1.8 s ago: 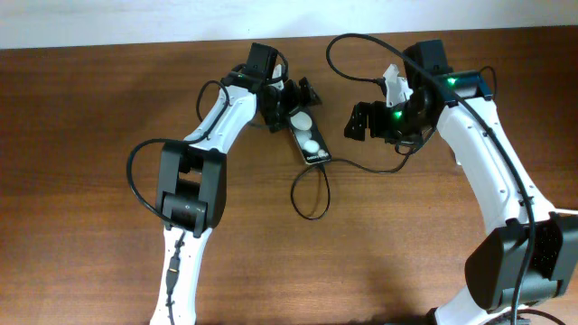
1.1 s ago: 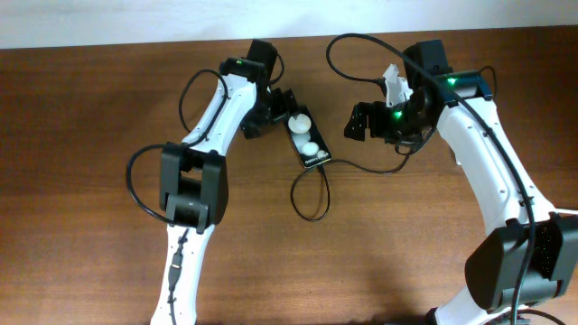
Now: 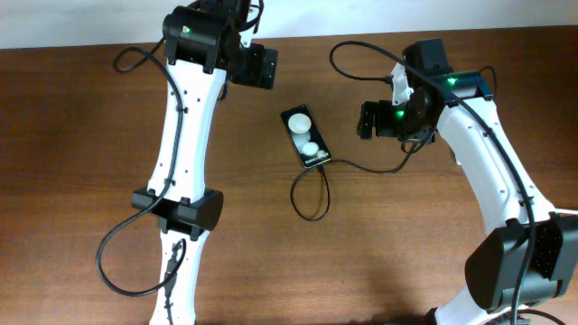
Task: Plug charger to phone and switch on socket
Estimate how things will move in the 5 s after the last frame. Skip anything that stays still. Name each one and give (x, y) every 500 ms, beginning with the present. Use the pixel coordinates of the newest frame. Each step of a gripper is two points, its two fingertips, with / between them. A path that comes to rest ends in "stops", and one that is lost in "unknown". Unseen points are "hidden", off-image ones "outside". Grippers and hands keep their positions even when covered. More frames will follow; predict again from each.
robot's left gripper: (220, 69)/(267, 75) (220, 69)/(267, 75) (220, 69)/(267, 76) (220, 69)/(267, 76) (220, 69)/(267, 76) (220, 69)/(267, 76) (220, 69)/(267, 76) (220, 69)/(267, 76) (220, 69)/(267, 76) (220, 69)/(267, 76) (212, 71)/(255, 74)
robot's right gripper: (359, 129)/(401, 133) (453, 95)/(489, 112) (459, 99)/(489, 116) (462, 104)/(494, 117) (448, 105)/(477, 119) (442, 107)/(472, 119) (439, 109)/(469, 121) (439, 112)/(469, 126) (468, 108)/(507, 128) stops

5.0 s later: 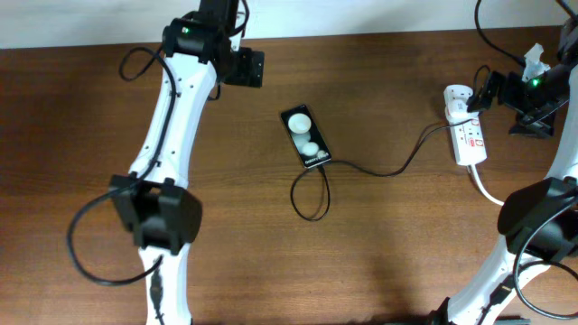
robot's left gripper: (212, 71)/(255, 74) (168, 117)/(217, 114) (136, 196)/(185, 188) (145, 208)/(194, 206) stops
robot's right gripper: (469, 109)/(508, 129) (469, 109)/(509, 129) (469, 108)/(509, 129) (469, 108)/(509, 129) (469, 108)/(509, 129) (470, 106)/(509, 126) (451, 120)/(488, 134) (444, 127)/(499, 121) (420, 175)/(476, 166) (407, 197)/(456, 189) (407, 197)/(456, 189)

